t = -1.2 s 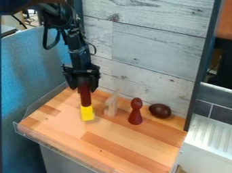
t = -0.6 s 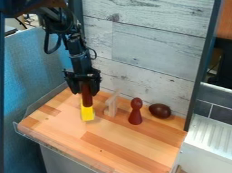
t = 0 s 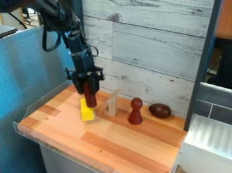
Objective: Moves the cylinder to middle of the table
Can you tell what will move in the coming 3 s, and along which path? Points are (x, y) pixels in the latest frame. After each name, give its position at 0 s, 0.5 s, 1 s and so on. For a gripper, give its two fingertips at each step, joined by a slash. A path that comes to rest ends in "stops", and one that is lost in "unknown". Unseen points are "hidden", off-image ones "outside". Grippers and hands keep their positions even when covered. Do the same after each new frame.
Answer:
dark red cylinder: (89, 93) (103, 83) (113, 102) (120, 119) (123, 127) (123, 129) (124, 134)
black robot gripper: (81, 94)/(95, 94) (95, 82)/(108, 84) (105, 100)/(117, 105) (112, 115)/(122, 123) (116, 122)/(125, 130) (116, 124)/(127, 133) (114, 126)/(127, 137)

